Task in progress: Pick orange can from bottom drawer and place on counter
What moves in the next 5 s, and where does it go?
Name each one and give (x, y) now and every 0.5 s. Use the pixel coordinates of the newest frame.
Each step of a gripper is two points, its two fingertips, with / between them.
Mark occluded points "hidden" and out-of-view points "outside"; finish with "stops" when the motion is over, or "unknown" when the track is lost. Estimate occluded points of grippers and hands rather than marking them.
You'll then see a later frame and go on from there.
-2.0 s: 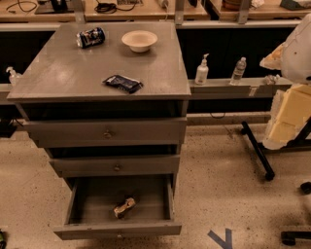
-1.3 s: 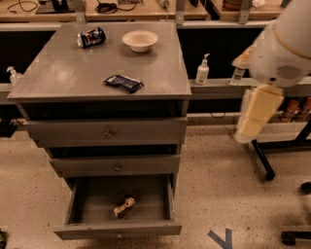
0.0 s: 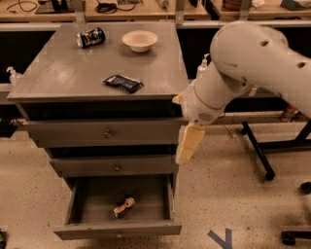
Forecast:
yellow-fingered robot gripper: (173, 101)/(181, 162) (139, 146)/(156, 201) (121, 169)/(142, 218) (111, 180)/(134, 226) (103, 180)/(128, 223) (102, 183)/(127, 223) (102, 190)/(127, 228) (105, 197)/(130, 232) (106, 196)/(130, 228) (108, 191)/(132, 221) (113, 186)/(136, 215)

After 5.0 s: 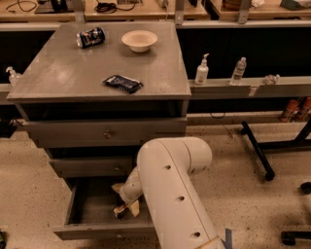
orange can: (124, 207) (124, 207) (125, 208) (123, 207) (120, 207) (117, 209) (115, 213) (114, 212) (113, 210) (113, 204) (116, 187)
yellow-fingered robot gripper: (113, 186)/(136, 215) (116, 192)/(136, 216) (120, 197)/(134, 214) (120, 199)/(131, 211) (118, 199)/(128, 211) (115, 200)/(125, 213) (113, 204)/(121, 217) (111, 202)/(121, 216) (109, 200)/(120, 214) (109, 194)/(120, 208) (113, 177)/(125, 193)

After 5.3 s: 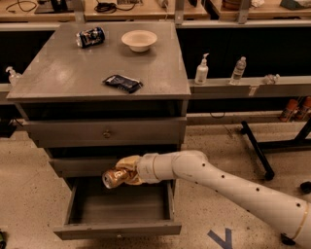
orange can: (118, 177) (120, 167) (122, 157) (124, 144) (126, 115) (130, 85) (140, 64) (150, 44) (155, 46) (155, 63) (154, 68)
yellow-fingered robot gripper: (116, 166)/(127, 182) (118, 156)/(130, 173) (120, 146)/(133, 163) (121, 132)/(135, 150) (122, 103)/(136, 122) (127, 72)/(142, 93) (138, 50)/(152, 73) (150, 31)/(161, 56) (155, 34)/(164, 58) (153, 53)/(162, 74) (152, 58)/(162, 79)

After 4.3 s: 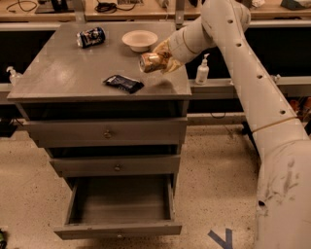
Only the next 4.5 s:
orange can: (155, 62) (154, 67) (154, 65) (155, 60) (153, 60) (148, 61) (146, 61) (146, 61) (152, 61) (152, 61)
yellow-fingered robot gripper: (153, 51)/(162, 72) (152, 57)/(162, 77) (152, 55)/(162, 76) (152, 50)/(162, 70) (151, 50)/(161, 69) (146, 50)/(156, 69) (143, 50)/(154, 69) (141, 46)/(154, 72) (139, 35)/(159, 81) (142, 34)/(163, 80)

